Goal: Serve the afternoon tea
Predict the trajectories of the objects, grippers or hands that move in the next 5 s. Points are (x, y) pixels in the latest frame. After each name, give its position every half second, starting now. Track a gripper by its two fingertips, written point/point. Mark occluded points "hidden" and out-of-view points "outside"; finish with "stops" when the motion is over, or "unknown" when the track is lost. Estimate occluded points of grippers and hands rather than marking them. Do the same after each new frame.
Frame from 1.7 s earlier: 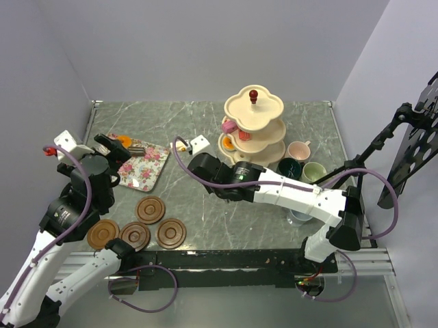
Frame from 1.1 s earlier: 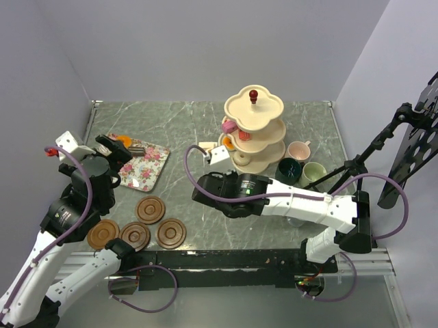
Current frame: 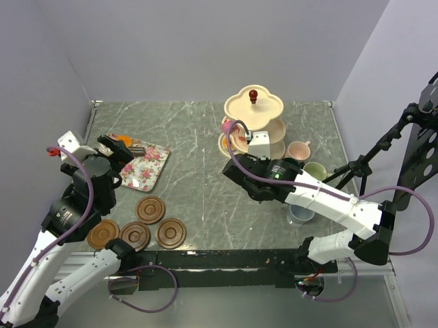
metal tongs: hidden hidden hidden (240, 168) (211, 175) (187, 177) (171, 170) (163, 163) (161, 161) stops
robot's left gripper: (98, 158)/(122, 141) (98, 158)/(122, 141) (98, 158)/(122, 141) (99, 158)/(122, 141) (110, 155)/(135, 141) (110, 154)/(135, 140) (104, 155)/(129, 139) (102, 155)/(127, 140) stops
robot's right gripper: (256, 172)/(262, 172) (255, 171)/(260, 170) (248, 169)/(261, 167) (240, 171)/(254, 168) (212, 180)/(224, 172) (188, 185)/(198, 175) (172, 181)/(180, 170) (167, 172)/(174, 164) (167, 170)/(173, 163) (166, 166)/(170, 161) (167, 165)/(170, 161)

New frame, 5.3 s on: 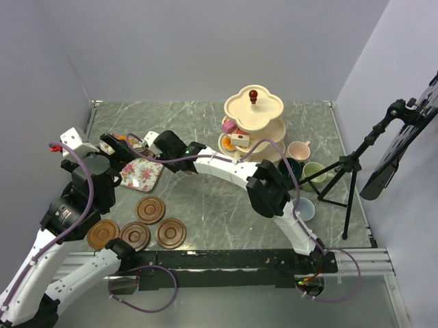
metal tongs: (160, 160) (163, 162) (166, 165) hidden hidden hidden hidden (161, 171) hidden (168, 165) hidden
chocolate cake slice: (136, 151) (138, 151) (140, 151) hidden hidden hidden hidden hidden (144, 156) (143, 154) hidden
robot's left gripper: (99, 156)/(124, 140) (99, 156)/(124, 140) (104, 155)/(129, 140) (104, 155)/(129, 140) (105, 155)/(130, 141) (104, 156)/(129, 141) (103, 157)/(128, 142) (102, 158)/(128, 143) (104, 158)/(129, 144) (107, 157)/(132, 143) (102, 159)/(128, 143)
robot's right gripper: (170, 166)/(173, 162) (179, 159)/(182, 155) (176, 172)/(179, 169) (174, 176)/(179, 168) (160, 173)/(169, 163) (162, 179)/(171, 167) (163, 181)/(172, 170) (168, 177)/(172, 171) (187, 154)/(192, 150) (178, 175)/(185, 168) (161, 171)/(168, 160)

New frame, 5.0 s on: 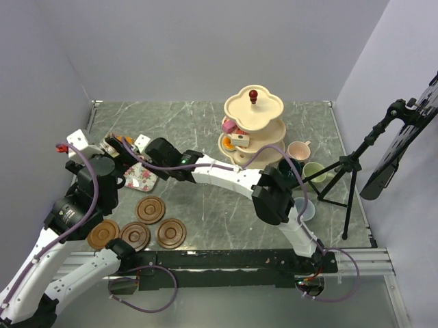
metal tongs: hidden hidden hidden hidden (169, 161) (188, 164) hidden hidden hidden (245, 165) (245, 180)
cream cake slice: (240, 140) (240, 140) (240, 140) (240, 140) (240, 140) (240, 140) (241, 140) (244, 140) (250, 140) (252, 139) (254, 140)
robot's right gripper: (161, 171)/(168, 160) (159, 172)/(166, 160) (165, 170)/(168, 164) (167, 168)/(170, 164) (174, 163)/(177, 159) (197, 169)/(201, 166) (225, 167)/(230, 164) (243, 168)/(247, 166) (251, 167)/(255, 165) (246, 165)/(251, 163) (239, 160)/(243, 158)

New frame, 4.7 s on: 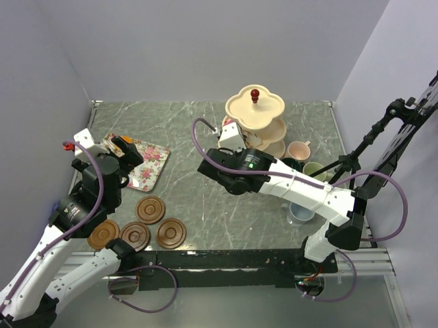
metal tongs: (245, 165) (246, 189) (246, 214) (228, 244) (227, 245) (227, 245) (219, 226) (210, 207) (201, 187) stops
robot's left gripper: (108, 158)/(133, 144) (108, 158)/(133, 144) (108, 158)/(133, 144) (111, 158)/(136, 145) (131, 158)/(156, 149) (131, 162)/(156, 152) (127, 166)/(152, 155) (119, 169)/(144, 156) (132, 169)/(155, 156) (166, 184)/(184, 169) (182, 180)/(193, 175)
robot's right gripper: (246, 164)/(250, 163) (237, 159)/(242, 157) (245, 159)/(246, 159) (221, 175)/(231, 168) (207, 200)/(219, 186) (217, 224)/(225, 214) (227, 220)/(227, 220) (205, 169)/(205, 169) (194, 169)/(209, 164) (204, 136)/(226, 128) (206, 142)/(225, 129)

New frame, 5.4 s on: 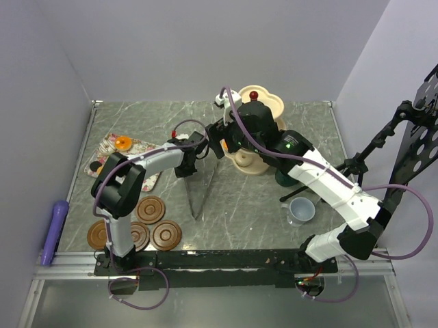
metal tongs: (201, 187) (198, 185) (195, 182) (195, 182) (193, 181) (191, 175) hidden (126, 139) (124, 139) stops
robot's left gripper: (183, 176)/(183, 176) (176, 167)/(188, 169) (178, 171)/(200, 174) (179, 186)/(201, 189) (182, 189)/(201, 193) (180, 183)/(194, 184) (148, 162)/(160, 158) (125, 155)/(136, 152) (116, 151)/(130, 148) (114, 153)/(127, 150) (118, 156)/(131, 152)
robot's right gripper: (210, 143)/(229, 129) (213, 147)/(232, 134) (217, 147)/(237, 134) (217, 146)/(238, 133) (217, 146)/(237, 133) (217, 146)/(237, 133) (218, 146)/(238, 132) (219, 145)/(240, 130) (219, 135)/(240, 121) stops

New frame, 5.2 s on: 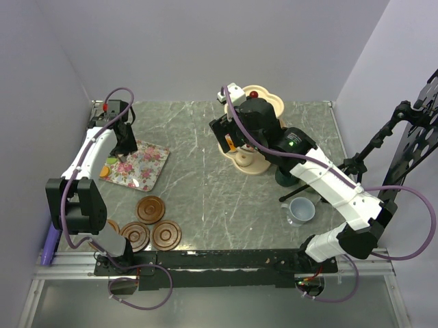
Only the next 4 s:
metal tongs: (123, 143) (123, 144) (137, 148) (172, 158) (210, 167) (228, 168) (236, 167) stops
orange tart: hidden hidden hidden (185, 140) (224, 150) (240, 156) hidden hidden (268, 158)
robot's left gripper: (117, 157)/(130, 154) (118, 159)/(130, 156) (119, 157)/(130, 154) (170, 164)/(179, 164) (206, 172)/(215, 175) (222, 171)/(231, 174) (228, 169)/(237, 172) stops
robot's right gripper: (218, 136)/(239, 121) (218, 136)/(239, 121) (219, 135)/(239, 121) (220, 134)/(242, 120) (222, 130)/(244, 116) (229, 123)/(252, 110) (232, 120)/(256, 108) stops

